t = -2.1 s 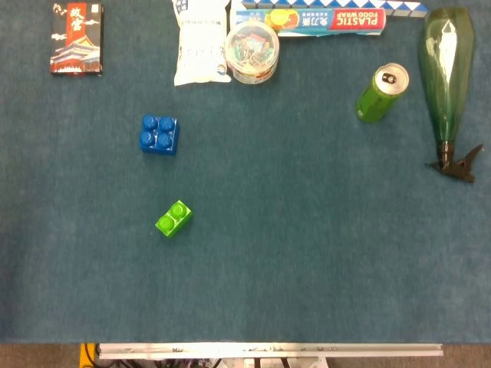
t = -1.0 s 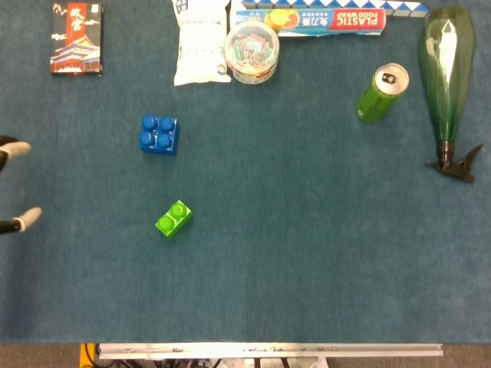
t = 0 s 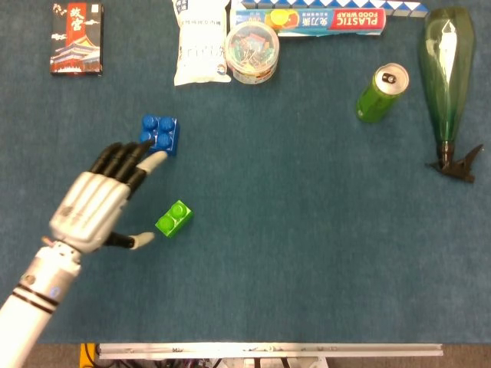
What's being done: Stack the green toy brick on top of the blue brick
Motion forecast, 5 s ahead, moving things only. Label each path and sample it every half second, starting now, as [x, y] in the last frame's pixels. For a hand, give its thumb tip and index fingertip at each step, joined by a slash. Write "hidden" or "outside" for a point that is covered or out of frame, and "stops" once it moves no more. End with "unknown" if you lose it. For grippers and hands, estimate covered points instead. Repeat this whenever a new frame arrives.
green toy brick: [174, 219] [174, 219] [174, 219] [174, 219] [174, 219] [174, 219] [174, 219] [173, 219] [168, 222] stops
five-fingered robot hand: [153, 235]/[166, 154] [184, 234]/[206, 156] [191, 236]/[215, 162] [192, 235]/[213, 162] [194, 237]/[214, 164] [191, 235]/[209, 163] [184, 235]/[199, 163] [174, 235]/[184, 162] [158, 234]/[167, 160] [151, 234]/[159, 162] [156, 239]/[166, 181]

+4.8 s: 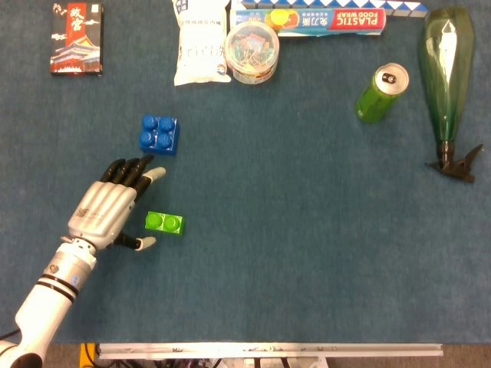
green toy brick: [165, 223] [165, 223] [165, 223] [165, 224] [163, 227] [163, 227] [157, 210] [154, 185] [158, 152] [153, 129] [152, 123]
five-fingered robot hand: [154, 239]/[164, 170] [158, 237]/[168, 192] [161, 235]/[171, 200] [163, 238]/[171, 208] [164, 238]/[168, 215] [165, 238]/[168, 216] [159, 221]/[161, 199] [156, 196]/[159, 174] [159, 163]/[163, 141] [155, 140]/[157, 117] [154, 132]/[157, 110]

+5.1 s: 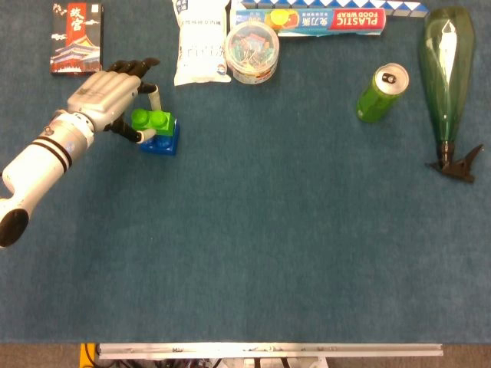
green toy brick: [153, 122] [155, 124] [157, 123] [156, 121] [156, 121] [155, 125] [153, 130] [153, 133] [158, 137] stops
blue toy brick: [160, 135] [160, 135] [160, 135] [160, 135] [160, 137] [159, 141] [157, 144] [158, 147] stops
five-fingered robot hand: [154, 131]/[157, 110] [157, 133]/[160, 111] [159, 132]/[162, 111] [158, 131]/[160, 109] [158, 130]/[160, 109] [157, 135]/[158, 114] [155, 139]/[157, 118] [154, 142]/[157, 121] [150, 145]/[162, 115] [110, 146]/[121, 110] [27, 176]/[25, 155]

